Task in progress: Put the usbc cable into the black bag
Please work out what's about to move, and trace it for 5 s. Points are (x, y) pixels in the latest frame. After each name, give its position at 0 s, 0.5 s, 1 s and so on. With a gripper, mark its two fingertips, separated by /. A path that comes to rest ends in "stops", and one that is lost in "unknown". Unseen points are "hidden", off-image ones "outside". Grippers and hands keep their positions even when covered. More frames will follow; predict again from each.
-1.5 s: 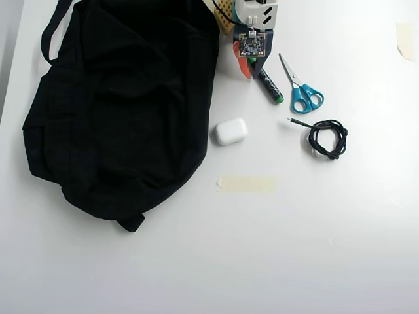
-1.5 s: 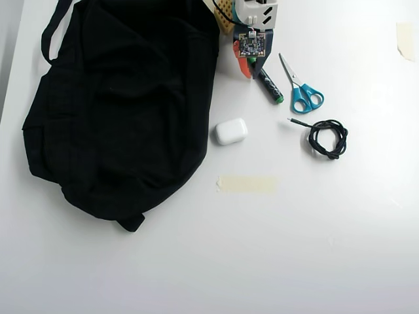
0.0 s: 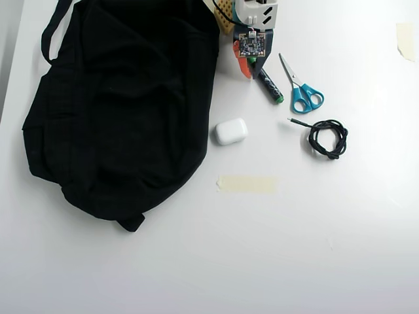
coiled black USB-C cable: (327, 138) (327, 138) (327, 138) (327, 138) (327, 138) (327, 138) (327, 138) (327, 138) (327, 138) (333, 137) (349, 136)
robot gripper: (250, 78)/(255, 79) (251, 80)/(255, 80) (255, 85)/(260, 85) (270, 86)/(275, 86) (301, 85)/(307, 85) (309, 103)/(322, 101) (294, 120)/(331, 114) (301, 138)/(340, 132) (300, 144)/(338, 138) (309, 146)/(338, 140) (331, 142)/(339, 140)

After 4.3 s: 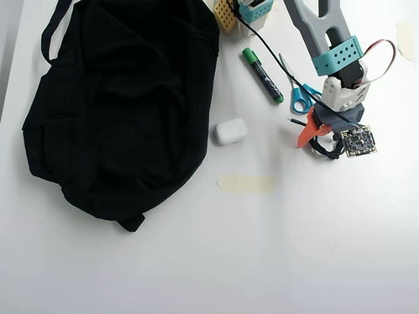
coiled black USB-C cable: (327, 138) (343, 137) (351, 136) (354, 122) (337, 100) (280, 92) (204, 77) (162, 74) (137, 68) stops
robot gripper: (299, 147)/(337, 141) (323, 144)/(338, 140) (333, 141)/(340, 138) (332, 126)/(341, 124) (313, 105)/(323, 103) (259, 91)/(267, 92) (185, 67)/(192, 75) (151, 61)/(156, 69) (272, 99)/(278, 99) (244, 96)/(248, 97) (222, 91)/(226, 93)

